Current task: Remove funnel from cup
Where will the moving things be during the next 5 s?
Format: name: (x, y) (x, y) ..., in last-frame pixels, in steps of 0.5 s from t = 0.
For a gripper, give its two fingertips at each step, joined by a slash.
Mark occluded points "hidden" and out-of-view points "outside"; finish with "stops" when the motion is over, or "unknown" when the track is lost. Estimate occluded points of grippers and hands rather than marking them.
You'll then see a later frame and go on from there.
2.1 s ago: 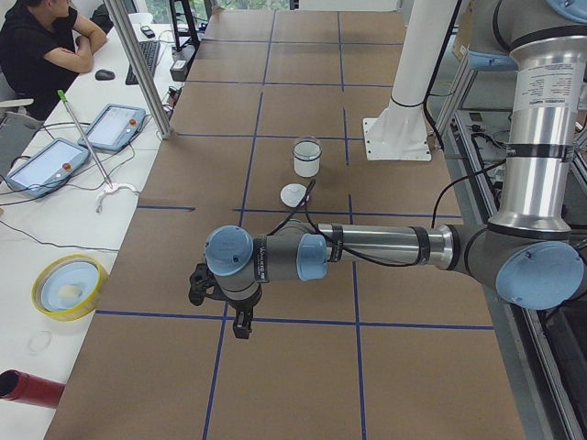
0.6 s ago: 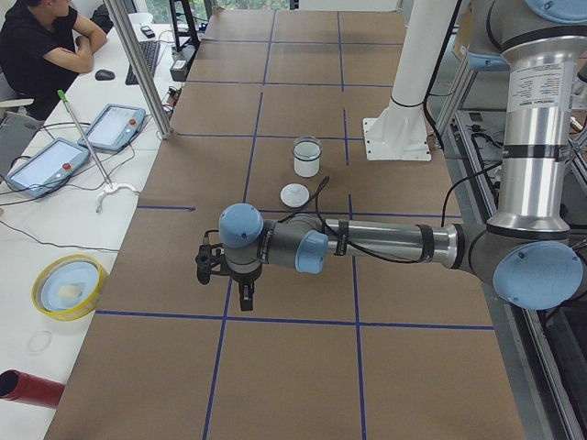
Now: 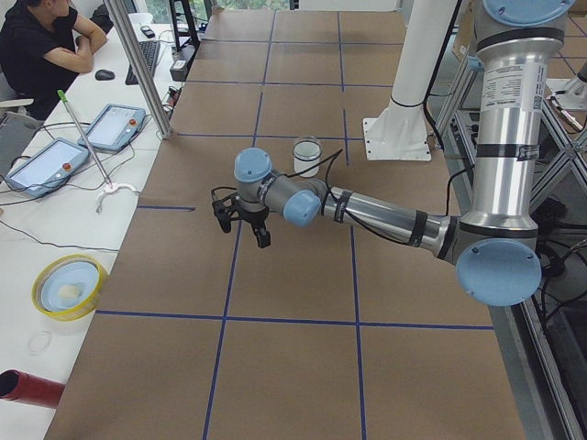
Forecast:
clear glass funnel: (307, 148) (307, 148) (307, 148) (307, 148) (309, 148) (310, 148) (310, 148) (281, 147) (253, 146) (224, 145) (222, 152)
black gripper: (264, 247)/(263, 241) (279, 210)/(279, 204) (294, 173)/(294, 166) (306, 142)/(307, 135) (304, 142)/(306, 137) (303, 143)/(304, 139) (300, 143)/(301, 140) (274, 144)/(276, 141) (249, 145)/(250, 141) (223, 146)/(225, 142) (223, 156)/(224, 152)

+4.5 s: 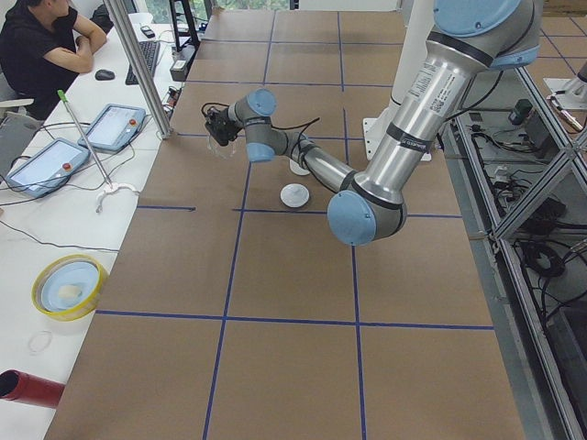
clear glass funnel: (222, 145) (222, 153) (222, 161) (225, 165) stops
round white lid: (294, 194) (294, 194) (294, 194) (294, 194) (294, 194) (294, 194) (294, 194) (294, 194) (294, 194) (293, 190) (292, 173)
black gripper: (221, 146)/(223, 142) (223, 157)/(224, 153) (225, 168)/(226, 163) (229, 170)/(231, 165) (240, 173)/(242, 167) (263, 181)/(267, 175) (285, 188)/(290, 182) (289, 189)/(294, 184) (294, 191)/(298, 186) (297, 188)/(301, 184) (297, 171)/(300, 167)

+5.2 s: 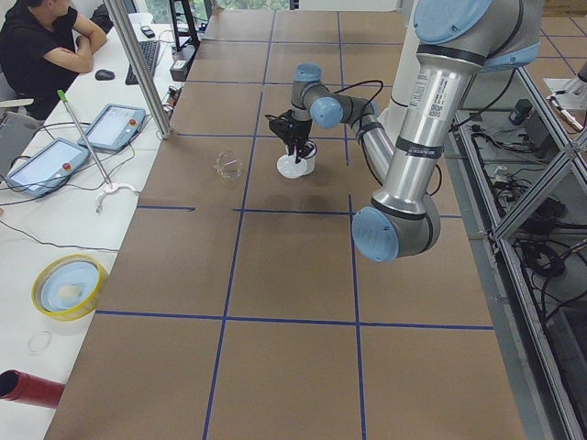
round white lid: (292, 165) (297, 155) (302, 147) (305, 143) (304, 144) stops
black gripper: (296, 163)/(299, 159) (302, 153)/(304, 148) (306, 144)/(308, 140) (309, 140)/(311, 136) (308, 141)/(310, 137) (307, 142)/(309, 138) (306, 143)/(308, 138) (308, 144)/(310, 137) (304, 146)/(307, 139) (289, 152)/(293, 145) (263, 209)/(266, 202)

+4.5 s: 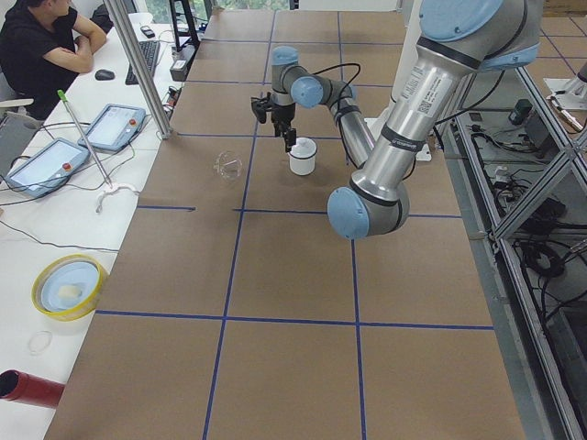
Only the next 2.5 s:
black gripper: (288, 152)/(292, 146) (261, 213)/(264, 206) (235, 274)/(237, 267) (226, 304)/(228, 296) (230, 310)/(232, 302) (240, 308)/(240, 301)

